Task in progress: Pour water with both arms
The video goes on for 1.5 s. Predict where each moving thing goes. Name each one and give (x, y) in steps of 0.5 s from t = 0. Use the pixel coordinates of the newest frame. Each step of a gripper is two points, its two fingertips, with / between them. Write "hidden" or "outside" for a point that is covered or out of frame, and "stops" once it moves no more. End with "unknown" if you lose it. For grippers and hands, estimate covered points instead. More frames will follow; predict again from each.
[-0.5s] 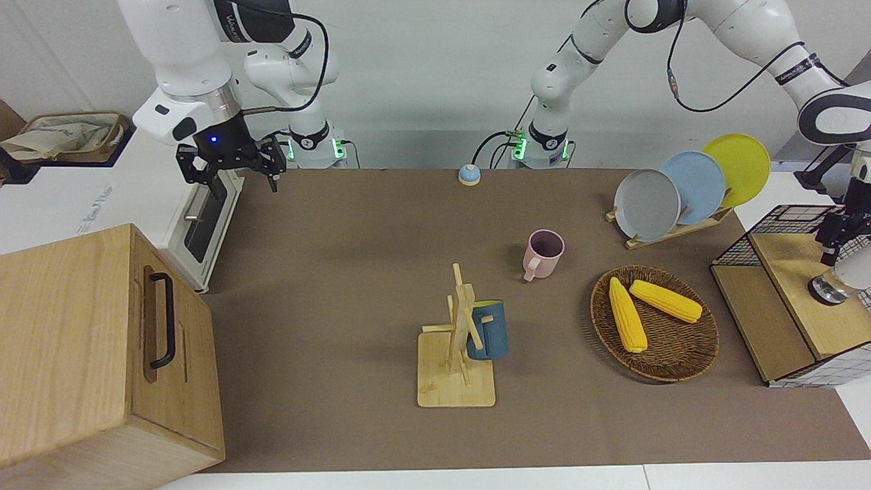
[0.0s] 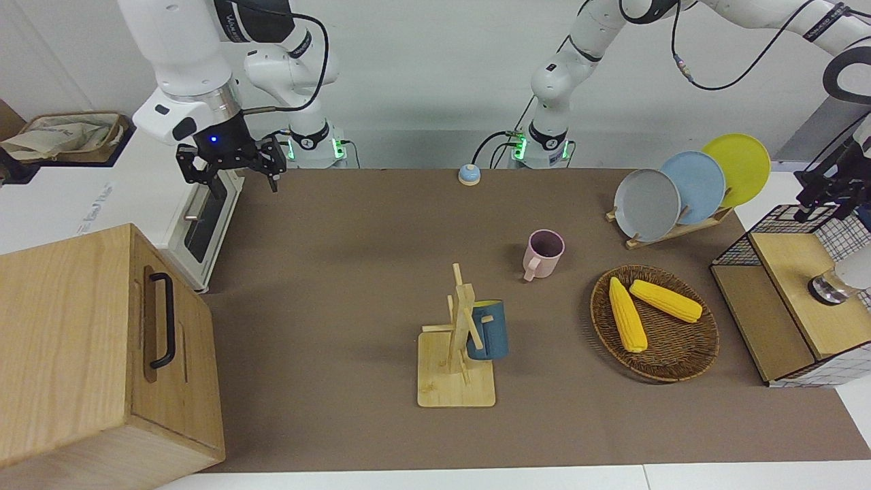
right gripper: (797, 220)/(838, 219) (784, 192)/(827, 195) (758, 184)/(807, 187) (708, 193)/(757, 192)

